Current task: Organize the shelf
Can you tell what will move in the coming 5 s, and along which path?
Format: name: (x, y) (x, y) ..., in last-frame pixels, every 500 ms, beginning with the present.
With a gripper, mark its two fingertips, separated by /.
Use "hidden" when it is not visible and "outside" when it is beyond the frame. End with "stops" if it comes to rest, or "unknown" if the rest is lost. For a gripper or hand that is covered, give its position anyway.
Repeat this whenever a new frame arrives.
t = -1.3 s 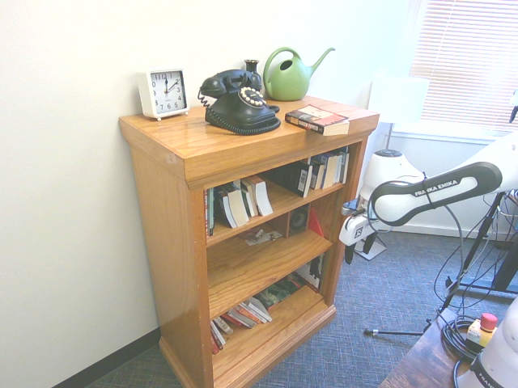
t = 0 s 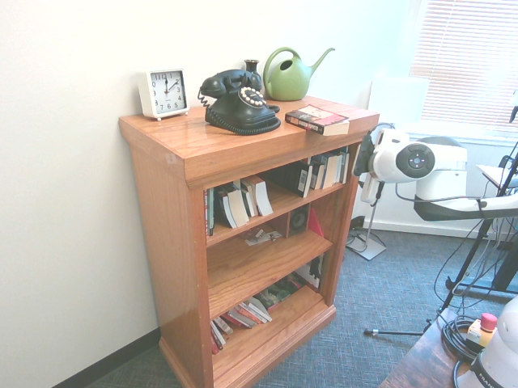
red and black paperback book: (317, 120) (317, 120) (317, 120) (317, 120) (317, 120) (317, 121) (318, 121) (333, 126) (342, 144) (330, 177) (306, 191)
robot gripper: (359, 172)/(364, 145) (344, 156)/(349, 128) (329, 145)/(332, 118) (322, 136)/(325, 109) (323, 132)/(325, 110) (325, 130)/(327, 117) (327, 128)/(329, 118) (342, 133)/(345, 124) (351, 150)/(356, 142) (340, 181)/(345, 175) (315, 194)/(321, 188)

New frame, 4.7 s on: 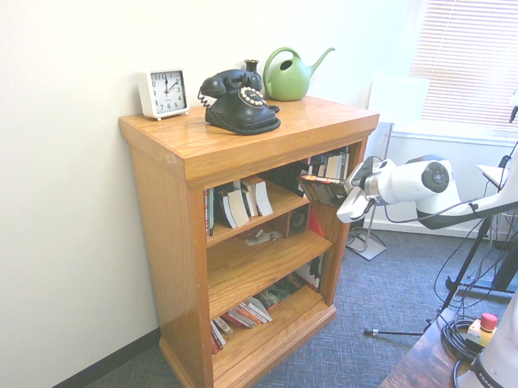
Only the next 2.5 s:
red and black paperback book: (325, 191) (293, 191) (278, 192) (272, 192) stops
robot gripper: (335, 194)/(341, 188) (302, 194)/(308, 188) (286, 195)/(292, 188) (278, 196)/(285, 190) (278, 196)/(284, 190) (275, 200)/(288, 188)

